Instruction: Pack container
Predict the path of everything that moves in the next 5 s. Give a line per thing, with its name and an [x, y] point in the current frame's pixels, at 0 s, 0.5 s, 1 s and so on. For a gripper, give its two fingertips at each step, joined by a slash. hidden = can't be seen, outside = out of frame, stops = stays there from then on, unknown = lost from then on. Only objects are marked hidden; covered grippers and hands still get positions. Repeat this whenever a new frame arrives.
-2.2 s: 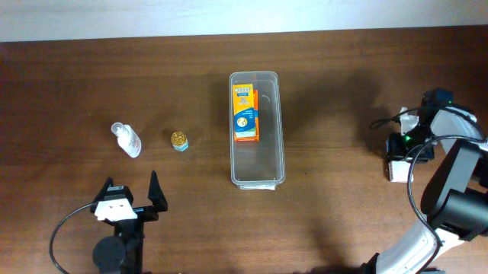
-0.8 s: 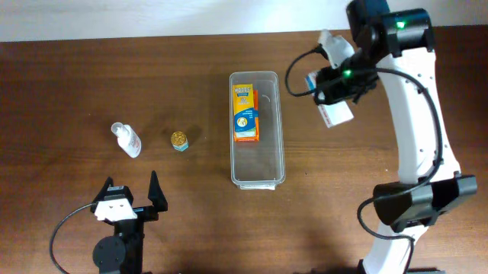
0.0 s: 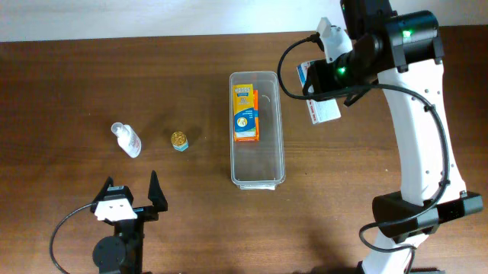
white and green medicine box: [319, 92] [301, 102] [272, 110] [259, 134] [266, 148] [268, 155] [268, 158] stops
robot's right gripper: [304, 93]/[319, 91] [288, 102]/[304, 101] [262, 110]/[277, 112] [247, 132]/[262, 133] [257, 145]/[271, 146] [257, 148]/[272, 149] [260, 155]/[275, 155] [257, 153]/[276, 154] [257, 145]/[279, 146] [299, 66]/[327, 73] [396, 56]/[435, 76]

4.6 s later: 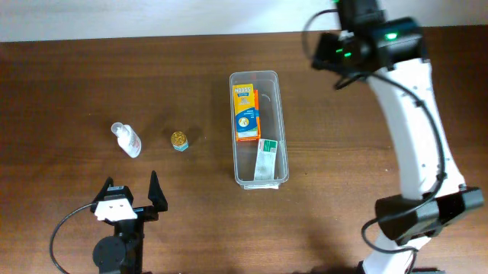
robot's left gripper: [112, 179]/[152, 173] [112, 179]/[152, 173] [112, 179]/[152, 173] [111, 170]/[153, 167] [109, 161]/[157, 171] [75, 101]/[141, 122] outside/[146, 26] [82, 38]/[137, 53] [100, 86]/[146, 95] [98, 99]/[140, 98] [92, 112]/[131, 106]
robot's right gripper: [325, 58]/[358, 68] [416, 57]/[455, 80] [436, 63]/[471, 86] [437, 58]/[472, 83] stops

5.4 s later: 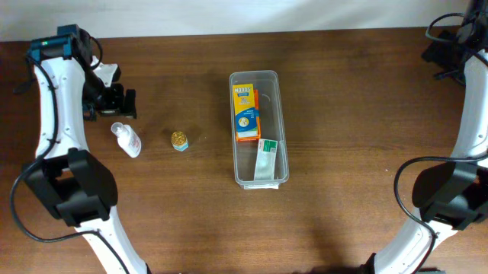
small white bottle: [127, 140] [127, 140] [127, 140] [127, 140] [127, 140] [127, 140] [127, 140] [127, 140] [124, 141] [126, 141] [135, 121]
robot's left gripper: [100, 120]/[136, 118] [106, 133]/[141, 132] [104, 133]/[139, 133] [104, 129]/[138, 132] [104, 128]/[138, 132] [106, 132]/[140, 136] [108, 138]/[141, 141] [110, 137]/[139, 140] [118, 138]/[131, 139] [122, 138]/[131, 139] [129, 118]/[138, 118]

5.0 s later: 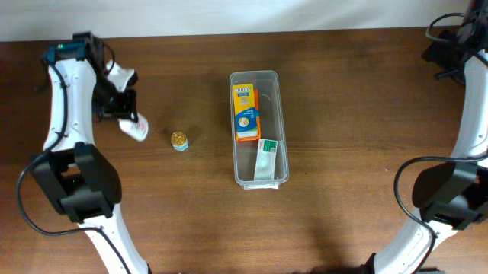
small white bottle: [130, 123] [198, 84] [237, 79] [262, 87] [263, 101] [264, 102] [264, 104] stops
robot's left gripper: [128, 121]/[137, 121] [184, 74]/[194, 76] [252, 77]/[263, 78] [258, 87]/[269, 87] [257, 101]/[268, 101] [259, 100]/[269, 99] [259, 103]/[270, 102] [258, 104]/[272, 104] [261, 77]/[279, 77] [199, 60]/[226, 58] [152, 74]/[180, 72]

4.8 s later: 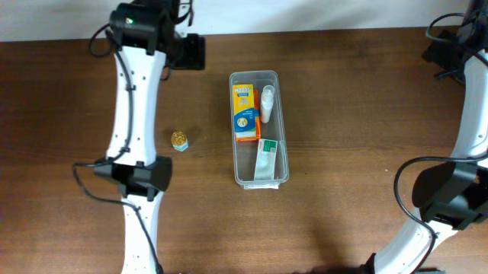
robot's left gripper: [174, 61]/[202, 61] [141, 117]/[169, 113] [157, 135]/[191, 131] [160, 143]/[194, 139] [157, 140]/[189, 137] [166, 139]/[199, 136] [166, 144]/[199, 140] [167, 145]/[199, 142] [167, 150]/[199, 146] [171, 148]/[196, 146] [176, 148]/[191, 146]

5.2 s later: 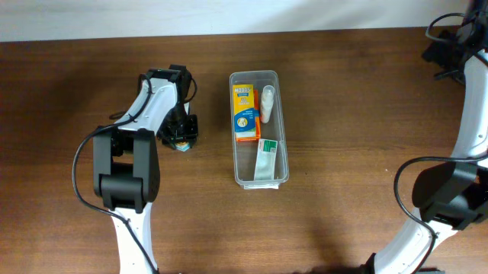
small jar with gold lid: [181, 142] [181, 144] [203, 140] [234, 135] [248, 140] [249, 151] [250, 159] stops
robot's left gripper: [176, 149]/[190, 147] [176, 150]/[189, 149] [175, 126]/[189, 124] [223, 126]/[237, 128] [257, 134]/[273, 142] [258, 137]/[273, 145] [260, 132]/[275, 139] [236, 80]/[273, 94] [136, 66]/[185, 73] [76, 138]/[127, 133] [40, 173]/[97, 153]

